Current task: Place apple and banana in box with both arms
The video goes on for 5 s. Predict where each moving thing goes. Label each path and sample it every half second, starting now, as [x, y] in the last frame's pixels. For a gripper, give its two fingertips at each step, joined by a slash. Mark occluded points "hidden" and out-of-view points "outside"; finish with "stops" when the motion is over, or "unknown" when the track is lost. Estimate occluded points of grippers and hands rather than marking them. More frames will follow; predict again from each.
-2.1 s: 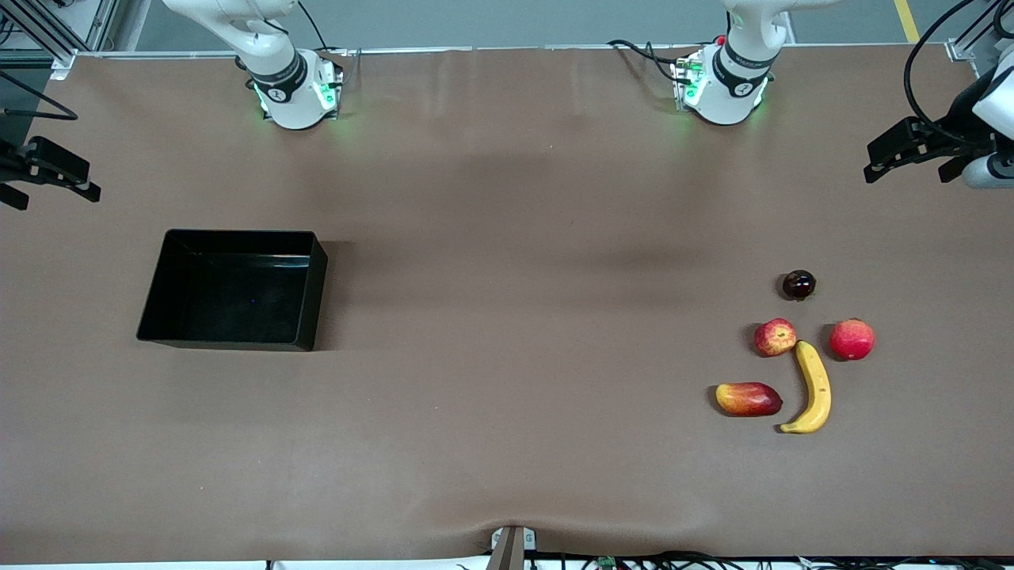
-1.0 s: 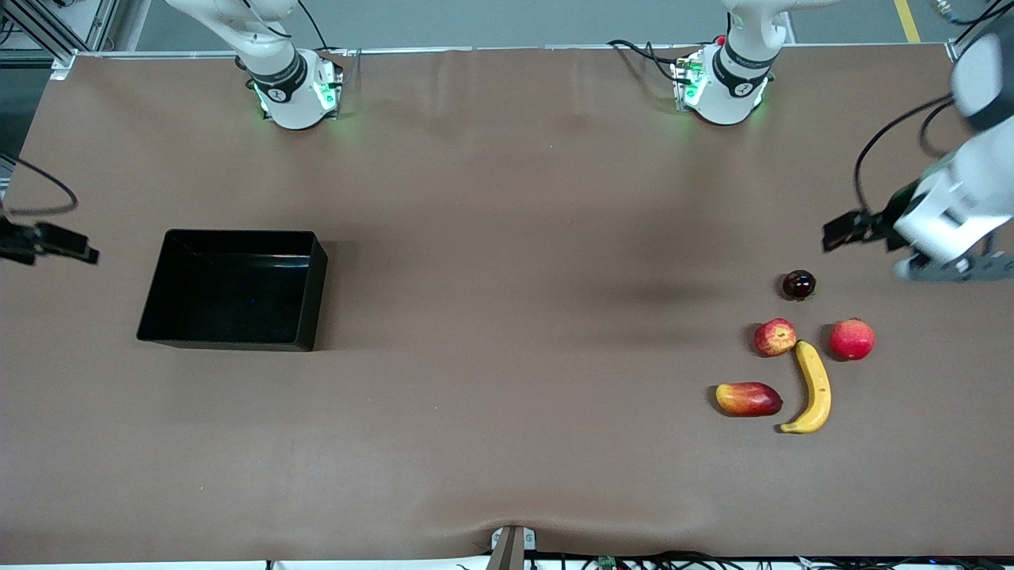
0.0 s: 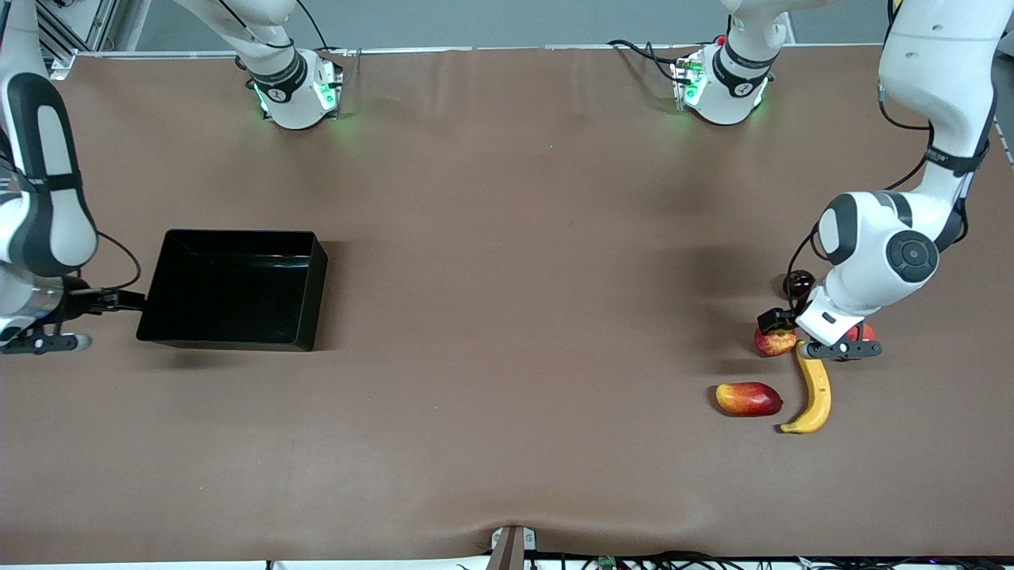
black box: [233, 290] [232, 288] [230, 282] [279, 286] [427, 295] [512, 295] [535, 293] stops
red-yellow apple: [775, 336] [784, 340] [802, 345] [832, 331] [822, 312] [700, 291] [616, 288] hidden hidden [561, 279] [561, 279]
robot's left gripper: [766, 331]/[808, 330] [766, 341]/[794, 339] [786, 346]/[816, 343] [820, 329]/[854, 326] [806, 309]/[844, 305] [679, 287]/[713, 281] [586, 286]/[616, 278] [553, 285]/[580, 278] [545, 295]/[586, 285] [669, 351]/[716, 336] [771, 374]/[817, 368]
robot's right gripper: [98, 310]/[143, 308] [154, 301]/[167, 299] [151, 296]/[153, 296] [190, 306]/[192, 305] [349, 303]/[351, 303] [440, 300]/[442, 300] [451, 308]/[463, 309] [346, 314]/[393, 323] [217, 310]/[268, 324] [125, 271]/[178, 286] [41, 232]/[99, 238]

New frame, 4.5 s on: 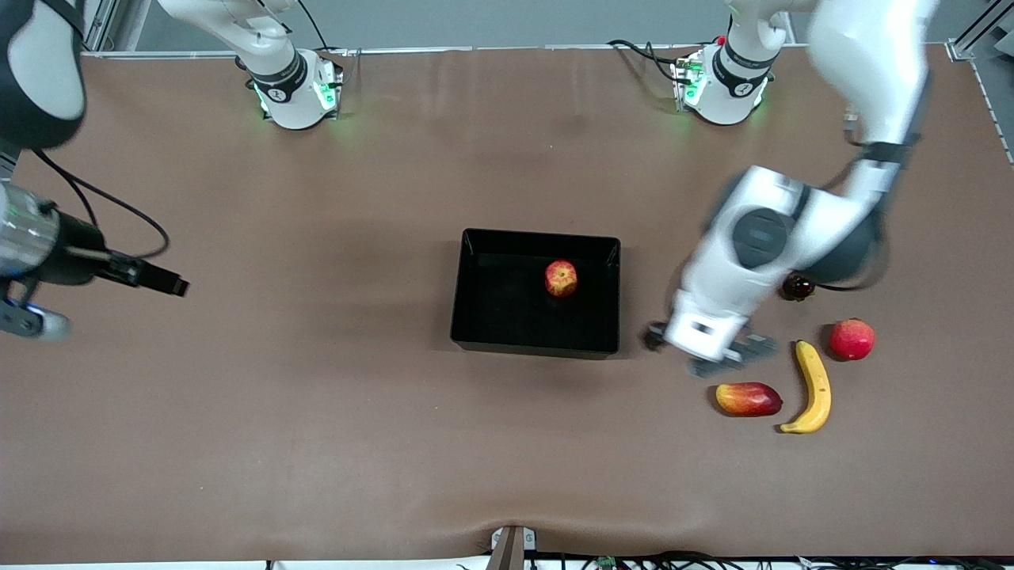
yellow banana: [813, 389] [813, 389] [813, 389] [799, 385] [746, 367] [686, 349] [569, 319] [523, 309] [515, 309] stops
robot's left gripper: [659, 348]/[706, 333] [767, 373]/[813, 367] [812, 393]/[847, 391] [816, 393]/[834, 392] [822, 394]/[841, 394] [683, 349]/[701, 347] [544, 300]/[561, 299] [509, 305]/[525, 304] [510, 316]/[540, 313] [622, 334]/[674, 318] [751, 317]/[811, 303]
robot's right gripper: [129, 273]/[182, 288] [41, 232]/[99, 239] [28, 230]/[84, 237] [46, 211]/[105, 215] [37, 208]/[101, 213] [39, 208]/[106, 205] stops

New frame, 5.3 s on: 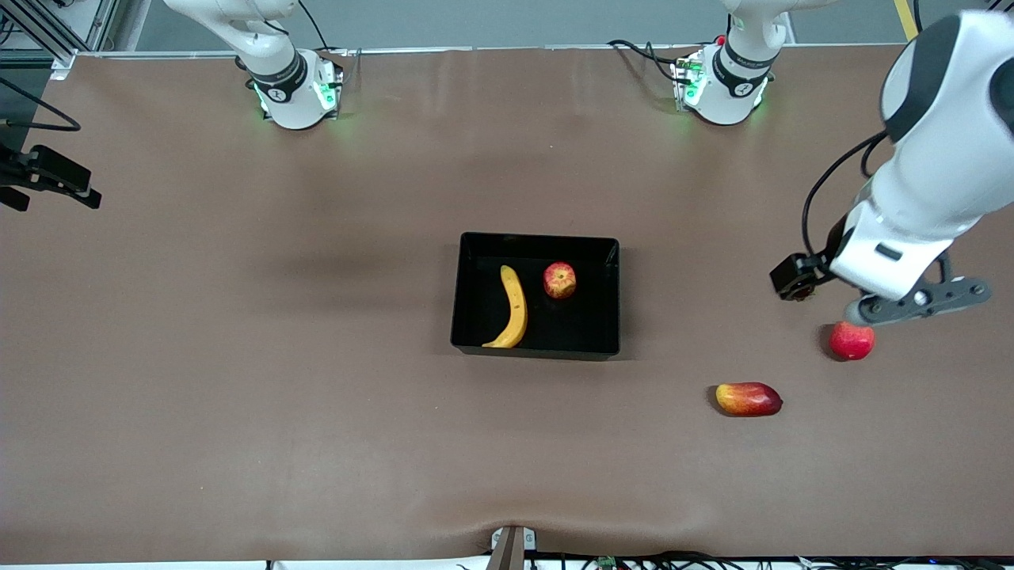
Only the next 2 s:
robot's left gripper: [785, 292]/[849, 279] [835, 246]/[901, 236] [834, 210]/[898, 203] [838, 202]/[902, 195] [839, 202]/[904, 195]

